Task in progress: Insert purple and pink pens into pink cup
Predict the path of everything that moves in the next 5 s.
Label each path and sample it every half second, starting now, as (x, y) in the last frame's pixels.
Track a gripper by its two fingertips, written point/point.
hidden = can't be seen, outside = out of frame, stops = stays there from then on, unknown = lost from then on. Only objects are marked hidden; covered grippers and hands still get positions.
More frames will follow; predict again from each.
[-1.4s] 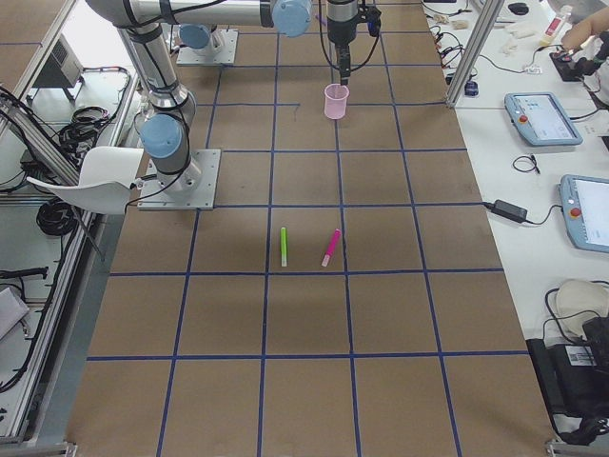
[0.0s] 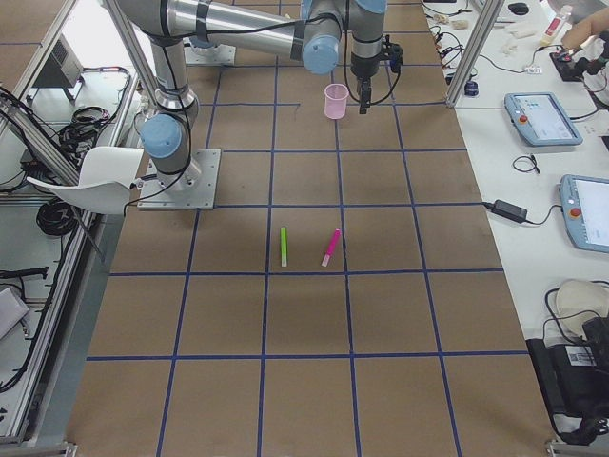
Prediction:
pink pen: (330, 248) (330, 248) (330, 248) (330, 248) (330, 248) (330, 248) (330, 248) (330, 248) (332, 240) (344, 193) (356, 145)
robot's left gripper: outside outside outside outside outside (326, 9)/(309, 10) (327, 16)/(312, 17) (324, 19)/(316, 19) (321, 18)/(320, 18) (323, 12)/(321, 12) outside
robot's right gripper: (359, 94)/(362, 114) (372, 99)/(376, 119) (374, 138)/(379, 158) (345, 196)/(359, 217) (322, 227)/(342, 240) (322, 231)/(342, 242) (326, 235)/(343, 244) (330, 239)/(340, 244) (336, 239)/(343, 242) (355, 225)/(361, 229) (378, 161)/(384, 164)

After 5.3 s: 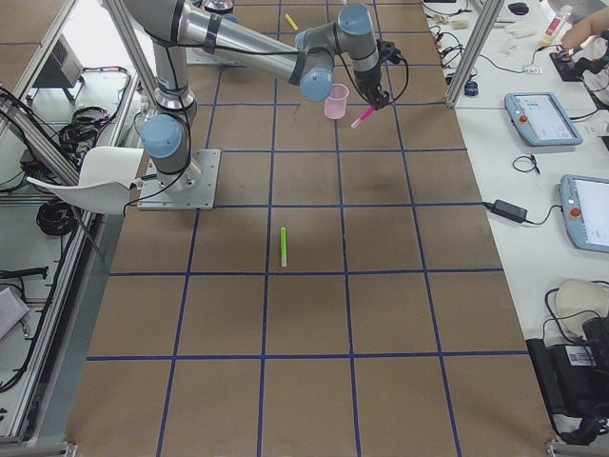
pink pen: (364, 115) (357, 74) (351, 51) (345, 63) (345, 72) (345, 80) (343, 88) (341, 93) (338, 98) stops
purple pen: hidden hidden hidden (337, 2) (335, 5) (333, 8) (331, 10) hidden hidden hidden (331, 75)
robot's left gripper: outside outside outside outside (321, 2)/(323, 2) (321, 4)/(323, 4) (322, 4)/(323, 4) (320, 11)/(322, 11) (321, 30)/(323, 30) (331, 47)/(333, 47) (329, 65)/(331, 65)
robot's right gripper: (375, 108)/(379, 112) (363, 50)/(366, 54) (357, 42)/(360, 46) (352, 55)/(355, 59) (355, 65)/(357, 69) (351, 74)/(353, 78) (350, 74)/(355, 82) (363, 65)/(372, 82) (388, 76)/(395, 95) (388, 83)/(391, 104) (371, 79)/(375, 99)

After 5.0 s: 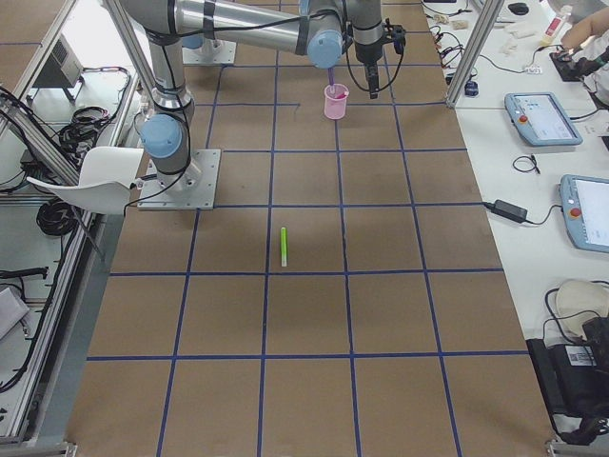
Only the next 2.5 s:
purple pen: (331, 75) (337, 96) stops
robot's left gripper: (328, 65)/(331, 65) (323, 65)/(338, 66) (326, 50)/(349, 49) (333, 25)/(351, 25) outside/(332, 8) outside
robot's right gripper: (371, 79)/(374, 98) (359, 74)/(362, 93) (356, 74)/(359, 94) (348, 67)/(351, 87) (330, 58)/(332, 77) (333, 54)/(336, 73)

